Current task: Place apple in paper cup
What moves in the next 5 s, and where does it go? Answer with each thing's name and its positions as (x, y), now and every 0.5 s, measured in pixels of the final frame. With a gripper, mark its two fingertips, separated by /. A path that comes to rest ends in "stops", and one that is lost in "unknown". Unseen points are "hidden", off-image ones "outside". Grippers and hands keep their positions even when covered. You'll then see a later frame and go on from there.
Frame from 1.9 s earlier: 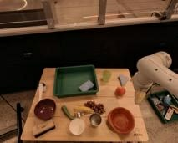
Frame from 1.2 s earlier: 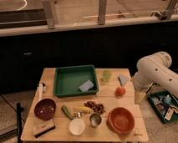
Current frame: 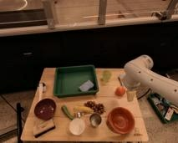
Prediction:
robot's right gripper: (129, 101)/(122, 83) (129, 100)/(121, 83) (130, 100)/(121, 83) (130, 99)/(120, 83) (130, 99)/(120, 84) (130, 98)/(119, 84) (129, 98)/(117, 84) (127, 98)/(116, 85) (126, 98)/(114, 86) (124, 98)/(113, 87) (120, 95)/(115, 90)

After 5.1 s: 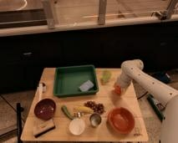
red apple: (119, 90) (119, 90) (119, 90) (118, 89) (117, 89) (113, 89) (109, 90) (103, 91) (97, 92) (89, 95) (85, 98)
robot's right gripper: (120, 95)/(115, 90) (119, 93)/(116, 90) (118, 93)/(115, 90) (117, 92)/(115, 90) (115, 92)/(113, 90) (112, 92)/(110, 90) (107, 93)/(105, 92) (100, 94)/(99, 93) (95, 95)/(94, 95) (89, 97)/(87, 97) (83, 101)/(82, 100)

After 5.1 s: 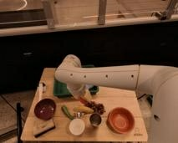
red apple: (84, 99) (81, 103) (79, 105) (77, 106) (76, 106) (75, 107) (74, 107) (73, 108) (73, 108) stops
robot's right gripper: (82, 102)/(81, 101) (79, 106)/(78, 105) (77, 108)/(75, 108) (76, 109)/(74, 109) (75, 109)/(73, 109) (74, 110)/(72, 110) (74, 111)/(71, 111) (73, 111)/(70, 112) (73, 112)/(68, 113) (73, 113)/(68, 113) (72, 113)/(68, 114)

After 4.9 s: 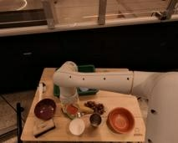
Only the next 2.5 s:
red apple: (72, 109) (72, 110) (71, 110) (71, 112) (70, 114) (69, 116)
robot's right gripper: (73, 113)/(68, 114) (72, 114)/(67, 115) (72, 114)/(67, 115) (71, 115)/(66, 116) (69, 116)/(67, 117) (68, 120)/(66, 121)

